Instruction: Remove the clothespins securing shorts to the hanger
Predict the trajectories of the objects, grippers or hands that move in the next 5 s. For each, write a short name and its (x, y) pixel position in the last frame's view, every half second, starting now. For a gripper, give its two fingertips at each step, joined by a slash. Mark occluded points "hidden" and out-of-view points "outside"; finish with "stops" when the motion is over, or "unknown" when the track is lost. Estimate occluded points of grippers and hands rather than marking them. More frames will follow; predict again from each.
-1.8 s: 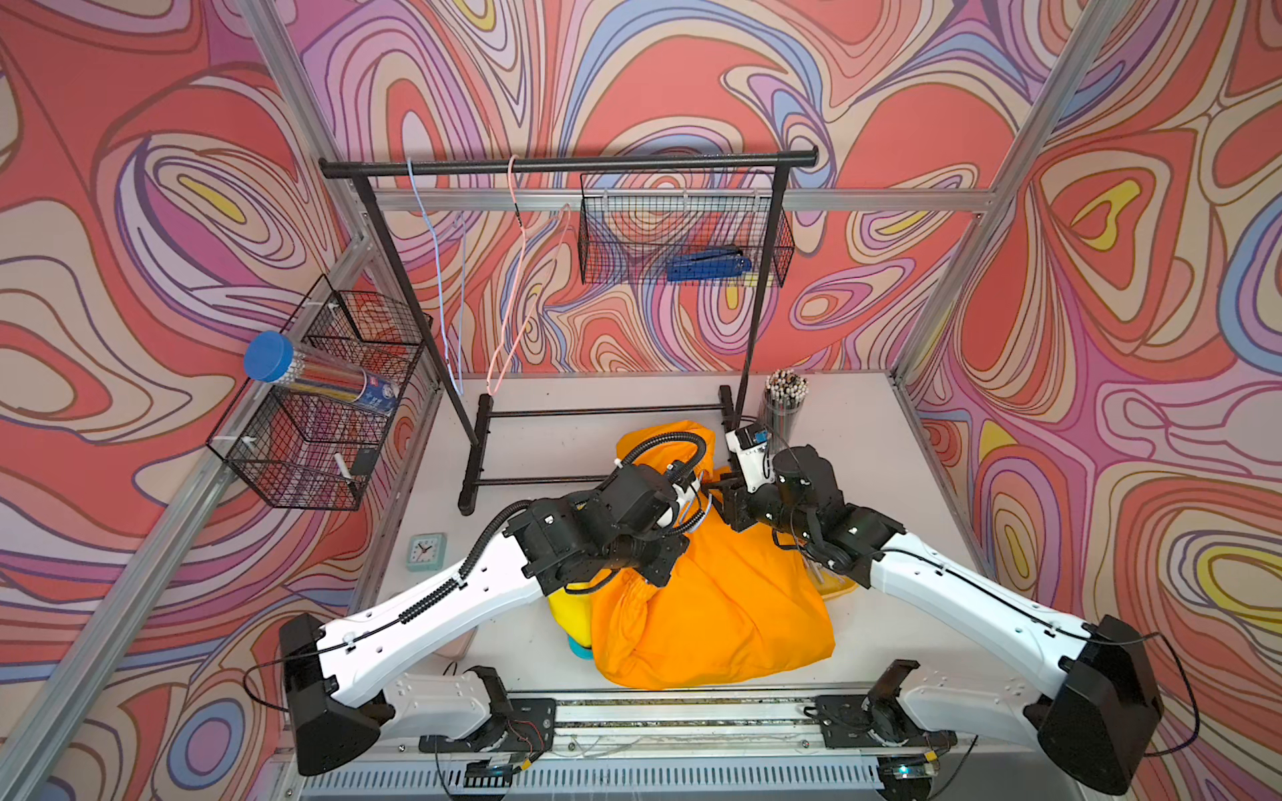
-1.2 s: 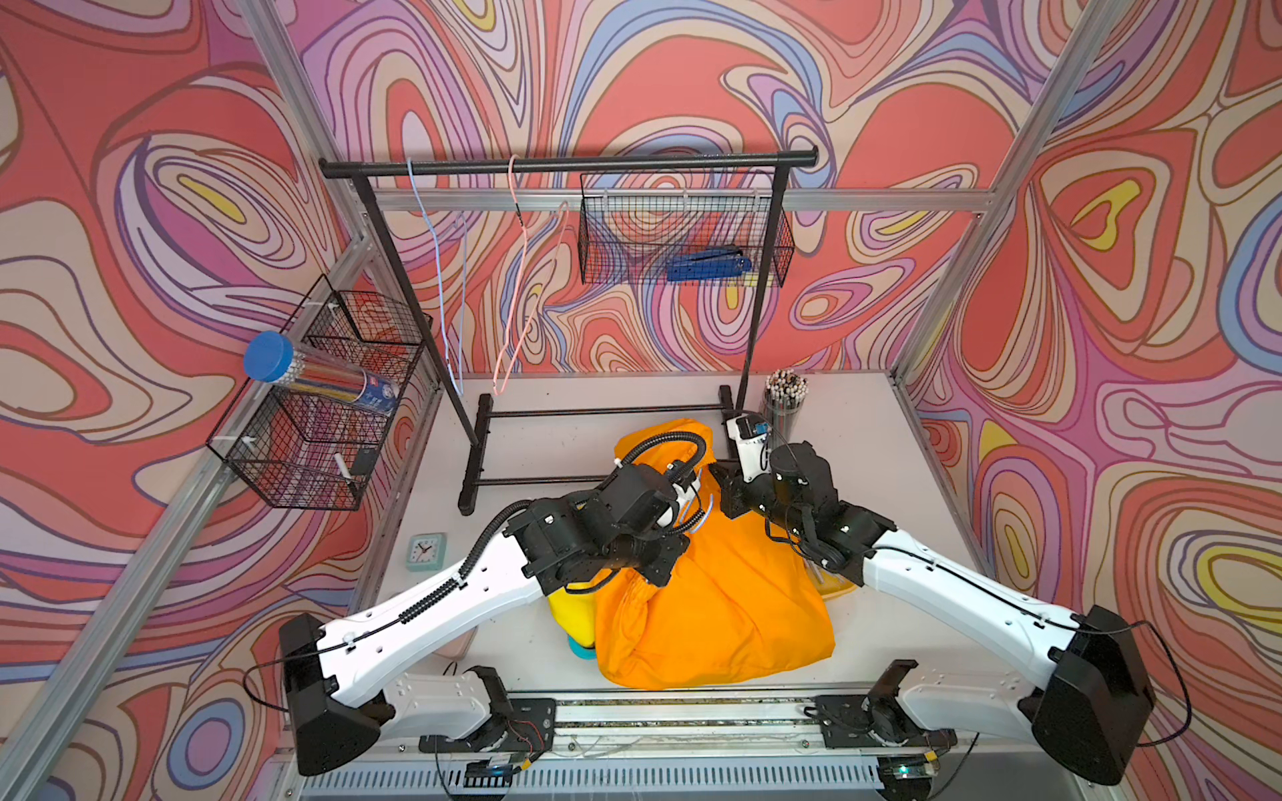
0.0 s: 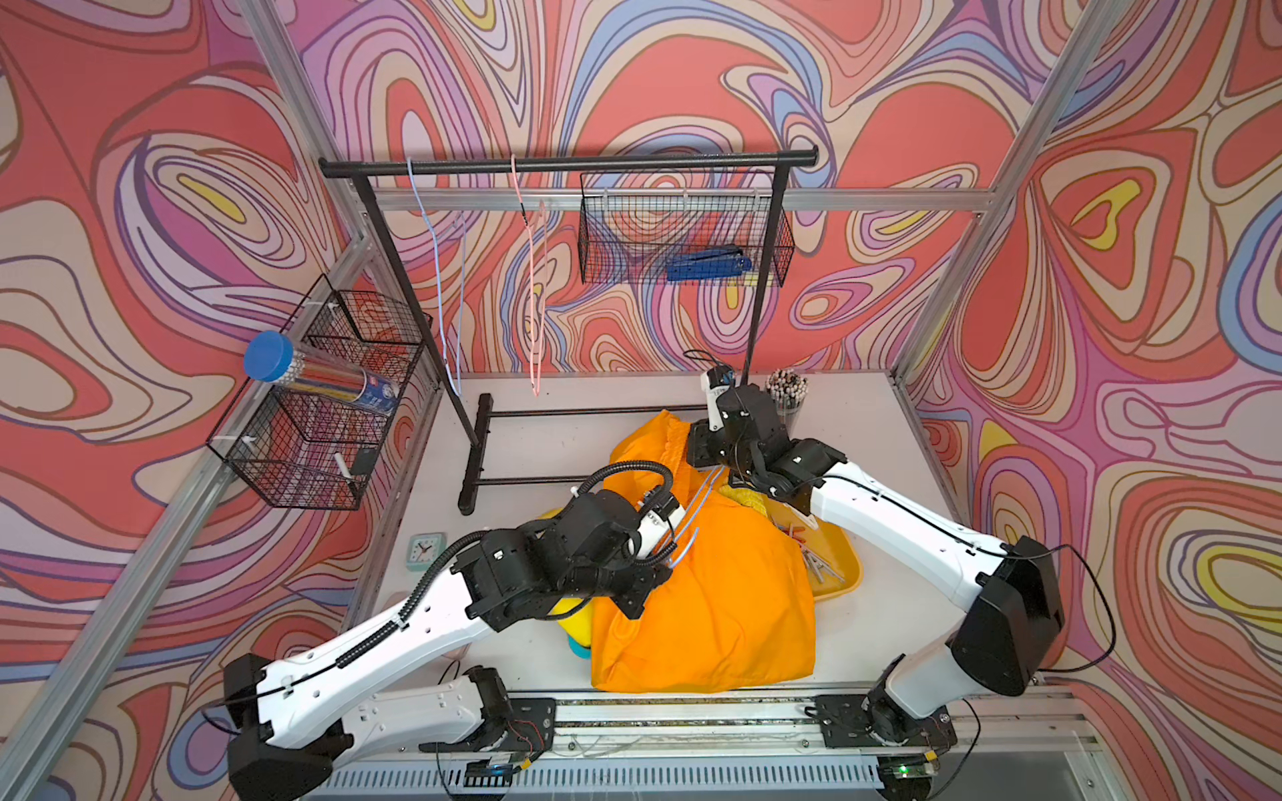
light blue wire hanger: (683, 525) (682, 506) (681, 488) (680, 470) (676, 452) (673, 435) (654, 408) (655, 343) (675, 280) (685, 269) (695, 266)
robot's left gripper: (669, 573)/(670, 575) (663, 574)/(665, 576) (667, 546)/(668, 547) (677, 453)/(680, 454) (668, 423)/(670, 423) (674, 421)/(676, 421) (654, 424)/(678, 426) (576, 458)/(634, 464) (580, 499)/(637, 510) (590, 517)/(645, 528) (630, 551)/(677, 559)
robot's right gripper: (689, 428)/(691, 428) (686, 437)/(701, 435) (723, 436)/(748, 433) (716, 479)/(735, 472) (689, 494)/(700, 482) (662, 491)/(667, 485) (647, 473)/(648, 472) (637, 400)/(638, 399) (661, 310)/(662, 310) (672, 281)/(672, 282) (682, 295)/(687, 296)

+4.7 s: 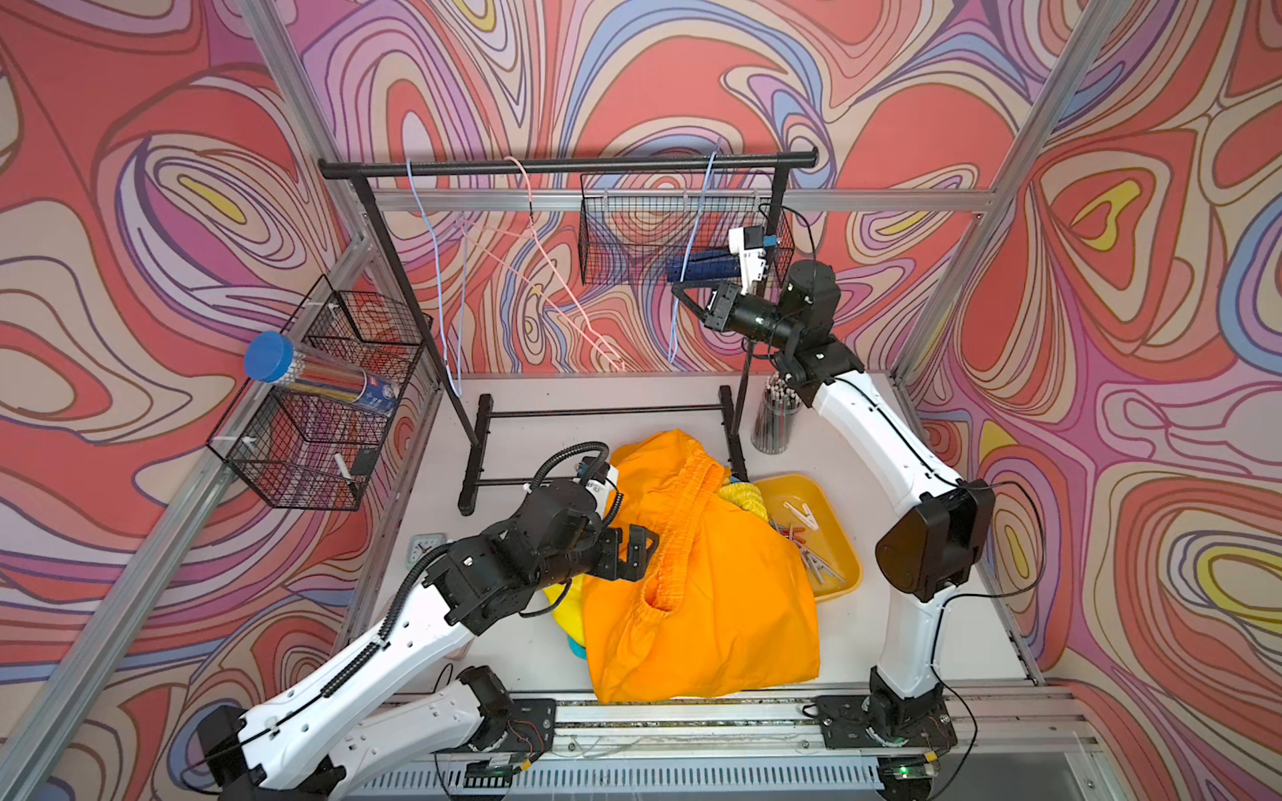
orange shorts: (699, 579) (699, 579) (698, 575) (695, 569) (693, 564) (684, 560) (675, 551) (674, 548) stops
yellow shorts: (637, 565) (637, 565) (637, 557) (637, 546) (636, 539) (633, 531) (627, 521) stops
robot's left gripper: (605, 528)/(657, 539) (637, 548)/(684, 555) (638, 547)/(686, 552) (645, 554)/(688, 549) (652, 552)/(693, 547) (651, 549)/(691, 543) (642, 540)/(683, 533) (641, 544)/(682, 538) (641, 545)/(681, 539) (634, 554)/(675, 548) (599, 557)/(646, 551)
robot's right gripper: (675, 287)/(675, 287) (681, 309)/(689, 312) (724, 350)/(739, 348) (752, 500)/(775, 504) (773, 563)/(796, 570) (756, 560)/(761, 561) (745, 547)/(753, 548) (731, 508)/(748, 507) (685, 501)/(690, 500) (666, 505)/(667, 505) (658, 498)/(673, 497)

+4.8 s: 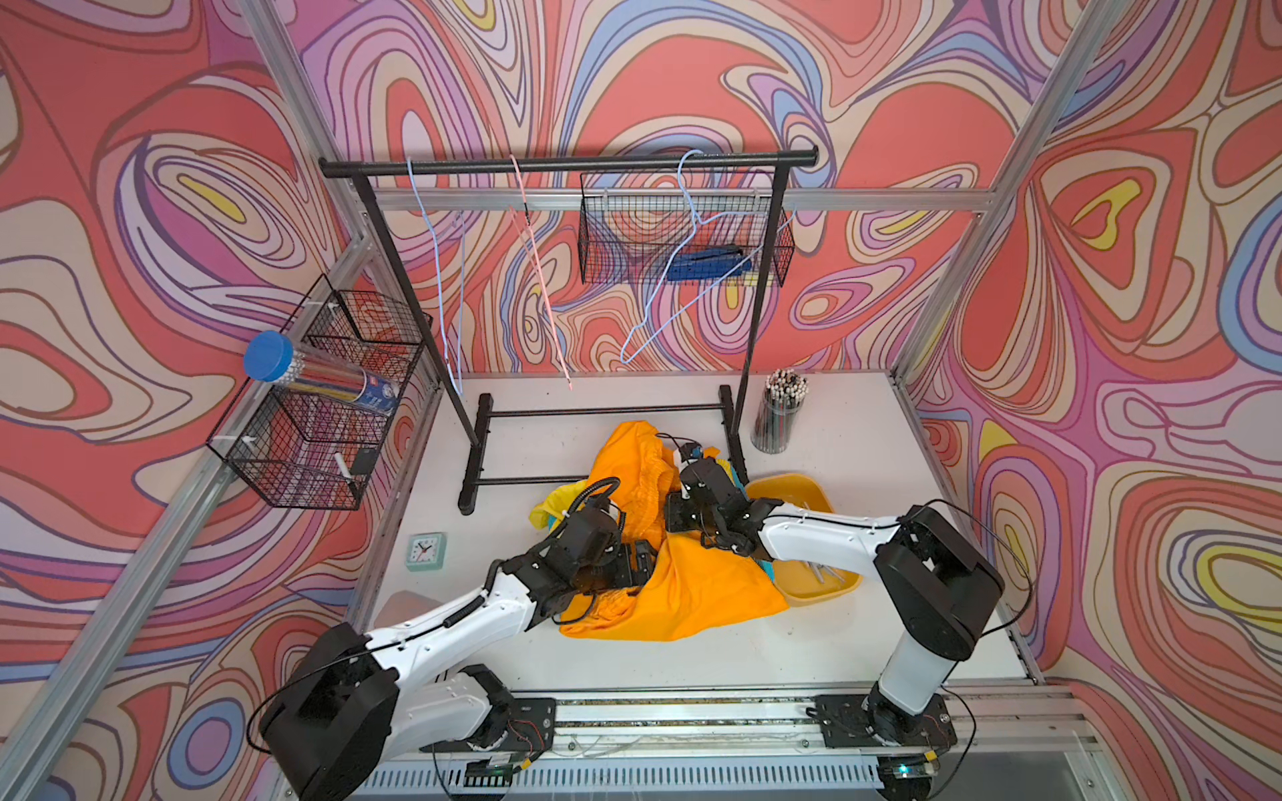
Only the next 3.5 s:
robot's left gripper: (615, 565)/(659, 559) (559, 540)/(607, 527) (502, 545)/(549, 521) (457, 531)/(502, 506) (486, 508)/(532, 502) (485, 496)/(532, 491) stops
robot's right gripper: (662, 504)/(668, 503) (667, 478)/(693, 477) (717, 461)/(759, 466) (787, 464)/(837, 477) (817, 459)/(868, 471) (843, 458)/(892, 475) (830, 455)/(880, 466) (817, 458)/(865, 466)

